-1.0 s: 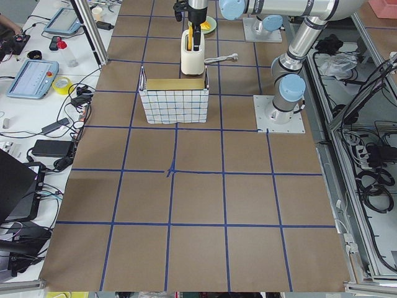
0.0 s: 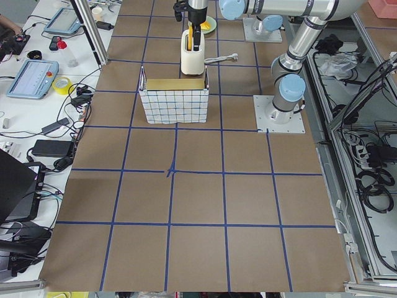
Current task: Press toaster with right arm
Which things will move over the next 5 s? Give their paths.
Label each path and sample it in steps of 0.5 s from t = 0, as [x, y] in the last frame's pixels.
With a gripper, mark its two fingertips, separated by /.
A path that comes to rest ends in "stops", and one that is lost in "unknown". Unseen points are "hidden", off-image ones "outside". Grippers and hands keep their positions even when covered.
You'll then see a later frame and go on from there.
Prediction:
left gripper: [194, 26]/[194, 25] [194, 26]/[194, 25] [194, 26]/[194, 25] [194, 26]/[194, 25] [194, 29]/[194, 27] [193, 30]/[193, 29] [193, 33]/[193, 31] [193, 37]/[193, 35] [193, 38]/[193, 37] stops

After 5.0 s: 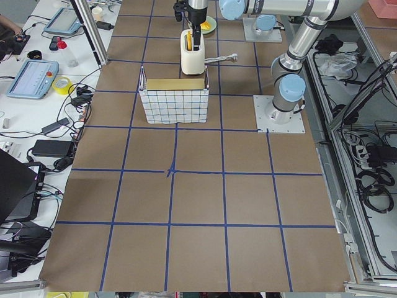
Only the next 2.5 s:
left gripper: [193, 41]/[193, 40] [193, 35]/[193, 34] [193, 30]/[193, 29] [194, 28]/[194, 27] stops

